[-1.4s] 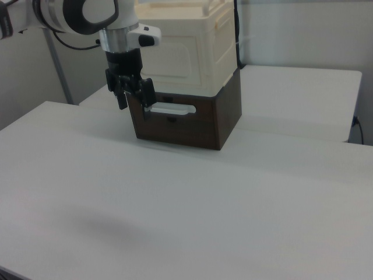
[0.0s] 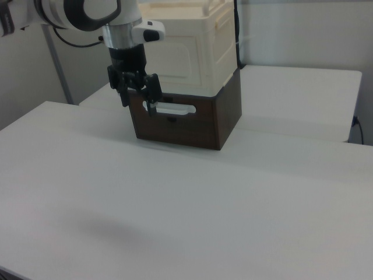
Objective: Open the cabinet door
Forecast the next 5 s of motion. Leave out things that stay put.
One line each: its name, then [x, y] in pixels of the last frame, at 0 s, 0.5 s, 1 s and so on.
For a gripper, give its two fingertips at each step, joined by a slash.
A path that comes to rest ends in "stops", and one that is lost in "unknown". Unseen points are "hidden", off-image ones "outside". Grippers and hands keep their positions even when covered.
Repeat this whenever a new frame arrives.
gripper: [153, 114]/[129, 106] [154, 109]/[131, 99] [163, 114]/[140, 105] [163, 110]/[140, 102] [142, 69]/[118, 65] [135, 61]/[113, 59] [138, 57]/[119, 57] [139, 57]/[122, 56] [136, 58]/[127, 57] stops

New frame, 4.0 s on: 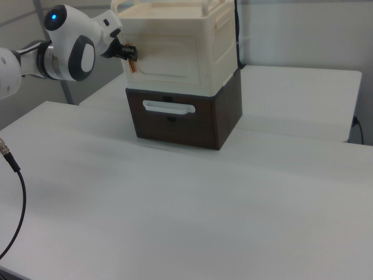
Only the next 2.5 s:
cream cabinet door with orange handle: [162, 60] [161, 61] [161, 61] [160, 63] [159, 69] [173, 77]
gripper: [136, 58]/[127, 57] [136, 59]/[128, 58] [134, 60]/[128, 59] [127, 71]/[122, 70] [127, 86]/[117, 85] [149, 101]/[123, 97]

